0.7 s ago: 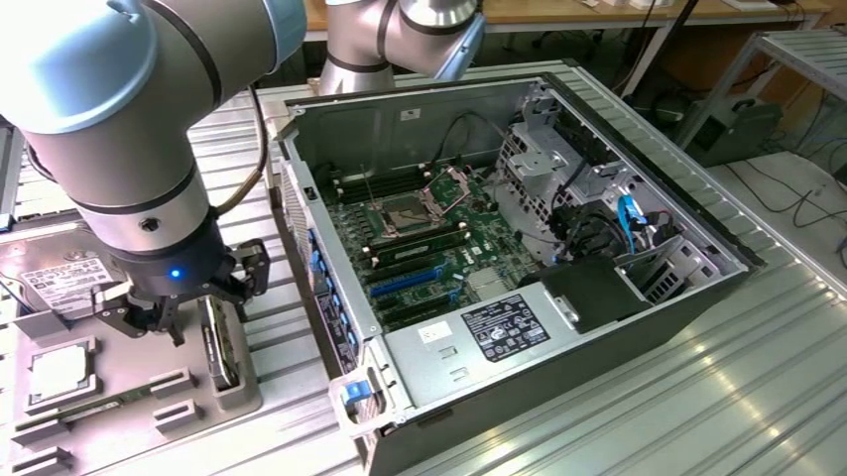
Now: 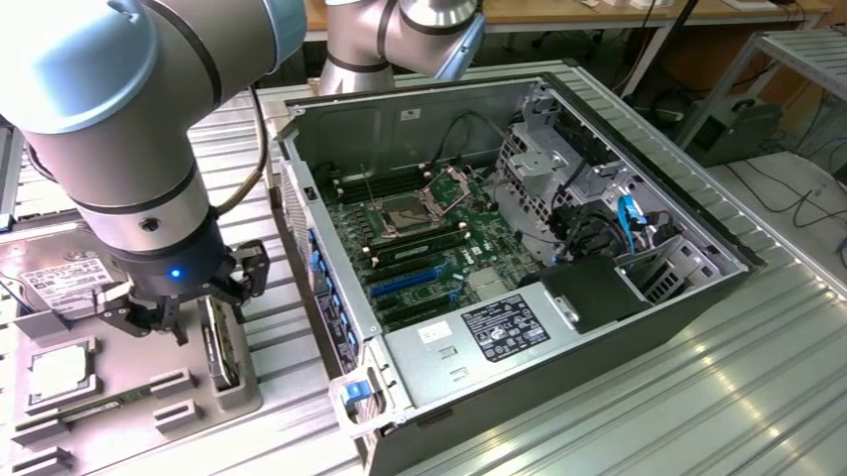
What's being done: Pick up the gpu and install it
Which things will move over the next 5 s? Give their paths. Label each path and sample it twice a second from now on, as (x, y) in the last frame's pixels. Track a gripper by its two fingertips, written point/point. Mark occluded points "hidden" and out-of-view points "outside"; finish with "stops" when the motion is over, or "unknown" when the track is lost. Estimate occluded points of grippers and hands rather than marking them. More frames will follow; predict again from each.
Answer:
gripper: (239, 316)/(187, 336) (232, 320)/(197, 333) (233, 322)/(197, 335) (232, 322)/(197, 335) (228, 324)/(202, 334) stops

